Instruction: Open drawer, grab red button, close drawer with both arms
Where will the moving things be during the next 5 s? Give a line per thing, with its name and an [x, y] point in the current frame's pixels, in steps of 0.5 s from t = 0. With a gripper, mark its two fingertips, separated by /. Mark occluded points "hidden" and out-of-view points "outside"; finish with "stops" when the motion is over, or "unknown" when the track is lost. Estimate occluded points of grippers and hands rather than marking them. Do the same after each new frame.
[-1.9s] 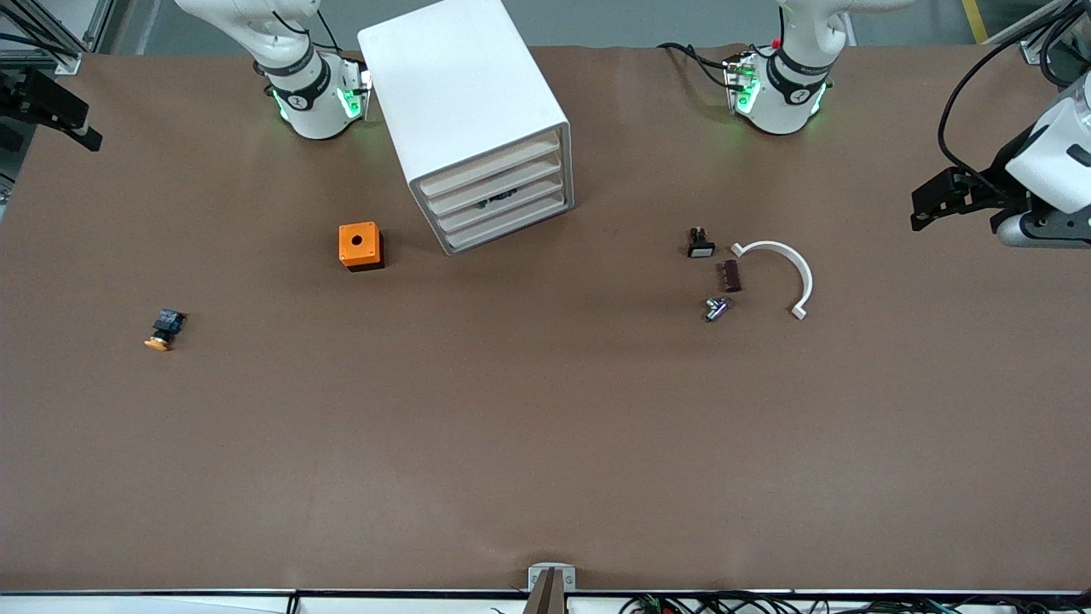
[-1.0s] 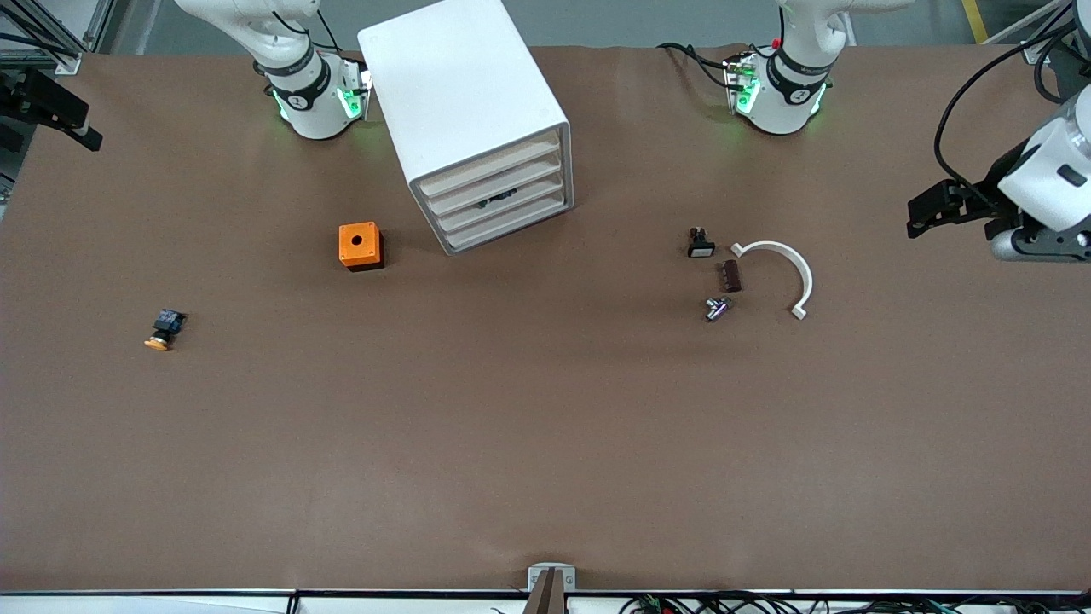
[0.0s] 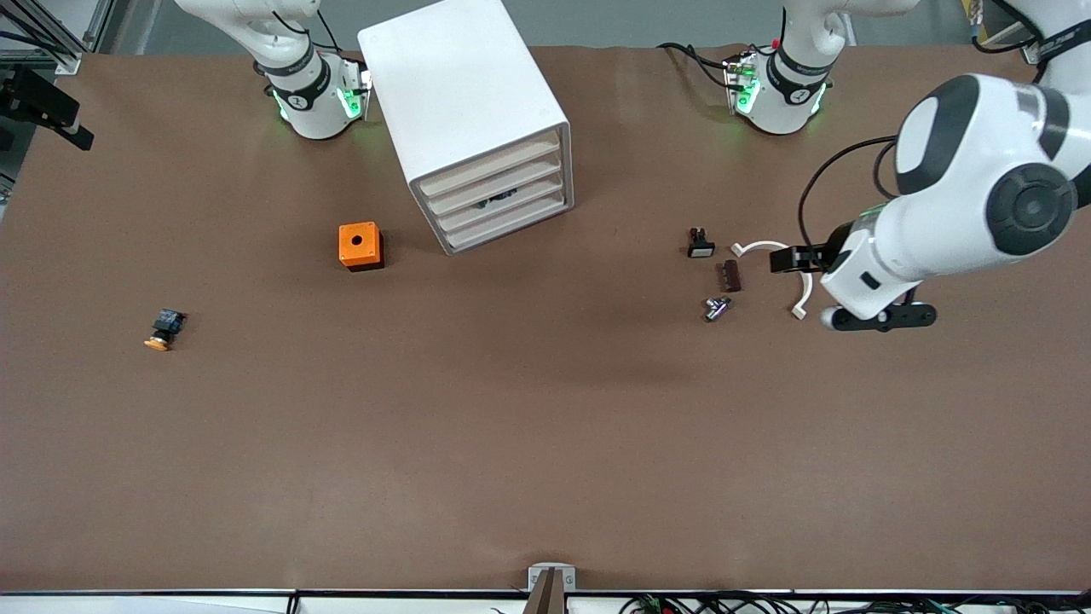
robot's left gripper: [778, 266]/[835, 263] [712, 274]/[767, 264] [671, 281]/[721, 261] [654, 290]/[695, 258] [644, 261]/[676, 222] [603, 258]/[622, 213] [575, 246]/[585, 205] [555, 231]/[560, 193] [549, 214]/[552, 180] [543, 190]/[546, 167] [537, 181]/[539, 160]
robot's right gripper: [16, 145]/[90, 145] [29, 194]/[103, 194] outside/[77, 202] [10, 250]/[83, 244] [58, 238]/[116, 254] [143, 230]/[190, 265] [157, 230]/[203, 266] [114, 237]/[170, 264] [55, 270]/[112, 284] [86, 299]/[137, 307] [88, 309]/[137, 314]

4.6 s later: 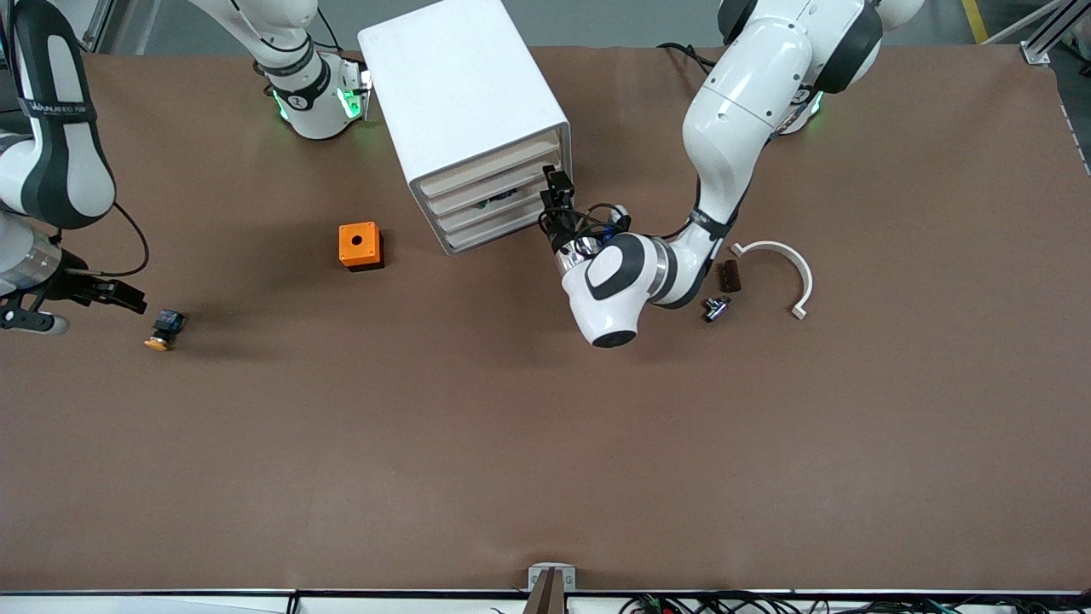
white cabinet drawer: [474, 140] [474, 140] [474, 140] [476, 145] [480, 155] [486, 169] [495, 189] stops
red push button with black body: hidden hidden hidden hidden hidden [506, 196] [514, 216] stops
robot's left gripper: [542, 189]/[545, 166] [536, 179]/[537, 158] [536, 166]/[537, 158] [536, 163]/[537, 159] [541, 173]/[541, 169] [551, 201]/[551, 196] [558, 220]/[558, 214] [561, 228]/[561, 221] [561, 251]/[562, 223] [552, 273]/[562, 238] [555, 295]/[576, 252]
robot's right gripper: [90, 302]/[140, 309] [92, 315]/[140, 320] [114, 327]/[160, 332] [141, 326]/[182, 335] [185, 332]/[223, 345] [235, 335]/[270, 353] [284, 328]/[316, 352] [335, 317]/[366, 348] [398, 279]/[429, 315] [461, 224]/[492, 262] [494, 196]/[524, 233]

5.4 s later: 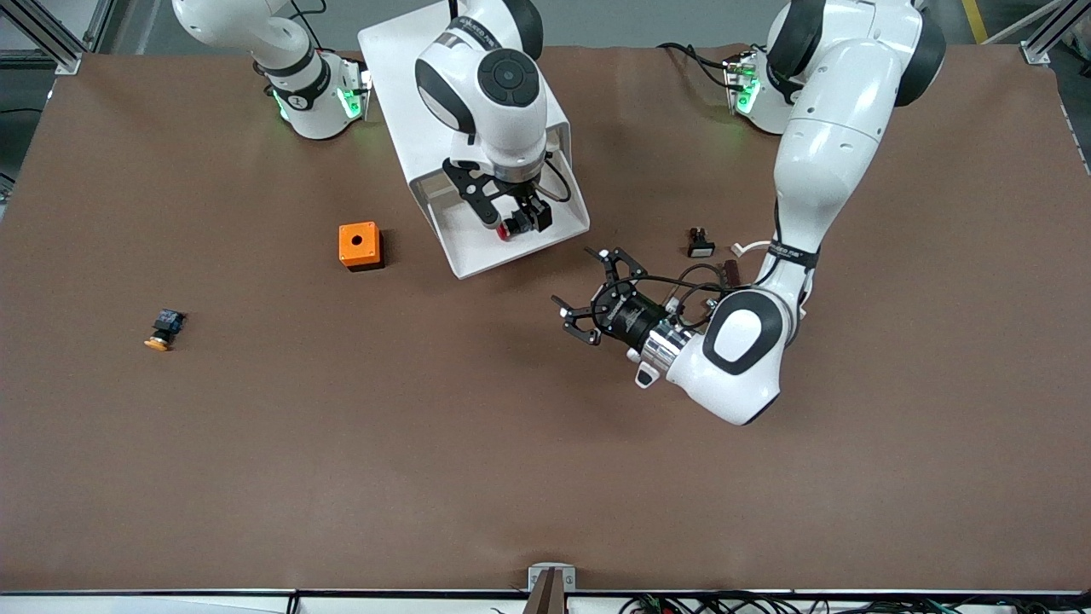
red push button with black body: [516, 222] [516, 222] [516, 222] [517, 223] [519, 225] [481, 245] [392, 288] [305, 329] [304, 345] [302, 361] [291, 366]
robot's left gripper: [554, 295]/[583, 250] [548, 306]/[581, 267] [539, 316]/[579, 287] [549, 333]/[596, 312] [561, 352]/[606, 329] [558, 354]/[602, 328] [558, 351]/[598, 322] [549, 338]/[590, 310] [532, 319]/[573, 294] [510, 292]/[553, 271] [500, 278]/[543, 259]
robot's right gripper: [504, 187]/[533, 223] [508, 193]/[537, 229] [507, 198]/[535, 234] [514, 208]/[534, 233] [516, 210]/[532, 231] [512, 221]/[524, 238] [426, 271]/[442, 287] [299, 315]/[319, 328] [278, 344]/[296, 355] [303, 357]/[321, 366] [280, 361]/[298, 366]

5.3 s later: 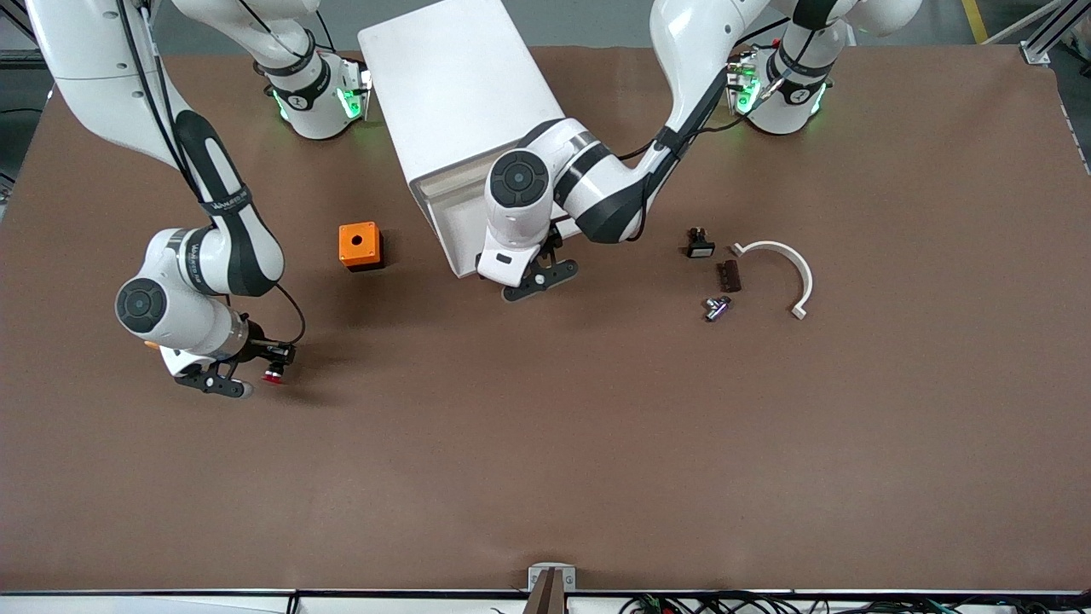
white cabinet drawer: [498, 193] [492, 181] [485, 167] [479, 153] [474, 140] stops
red push button with black body: [278, 362] [238, 345] [207, 333] [200, 331] [198, 331] [201, 332] [209, 337] stops
robot's left gripper: [495, 272]/[538, 254] [490, 258]/[533, 241] [481, 245]/[524, 229] [473, 226]/[516, 212] [469, 216]/[511, 201] [468, 215]/[510, 200] [467, 212]/[508, 196] [466, 213]/[508, 196] [475, 233]/[516, 214] [491, 261]/[532, 238] [528, 303]/[566, 273]
robot's right gripper: [271, 353]/[289, 357] [221, 338]/[240, 340] [204, 321]/[223, 324] [188, 324]/[206, 328] [191, 323]/[209, 327] [193, 324]/[211, 327] [179, 322]/[212, 327] [86, 290]/[140, 300] [26, 249]/[85, 263] outside/[13, 234] outside/[5, 227]

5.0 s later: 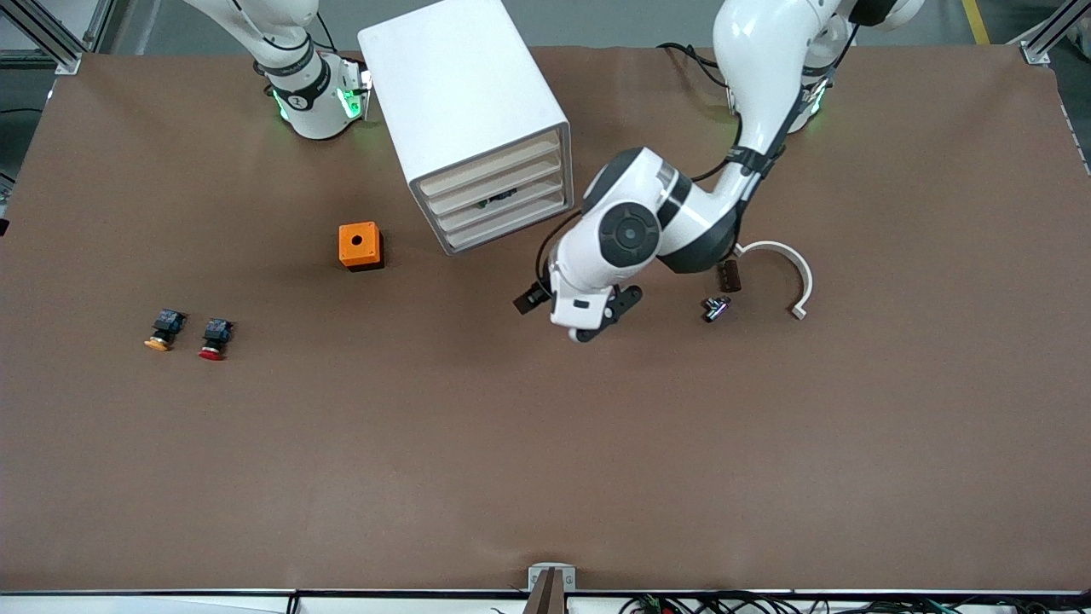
robot's left gripper: [526, 301]/[565, 272] [593, 353]/[627, 317] [615, 371]/[650, 334] [680, 336]/[728, 312] [784, 280]/[842, 273] [866, 235]/[927, 238] [879, 238]/[943, 242] [909, 236]/[979, 239] [929, 234]/[1003, 237] [934, 233]/[1008, 236] [938, 233]/[1012, 235]
robot's right gripper: outside/[4, 228] outside/[8, 186] outside/[56, 164] [10, 157]/[73, 167] [23, 167]/[90, 174] [2, 168]/[75, 173] outside/[56, 166] outside/[66, 162] [8, 158]/[78, 161] [22, 159]/[93, 159] [40, 159]/[111, 157]

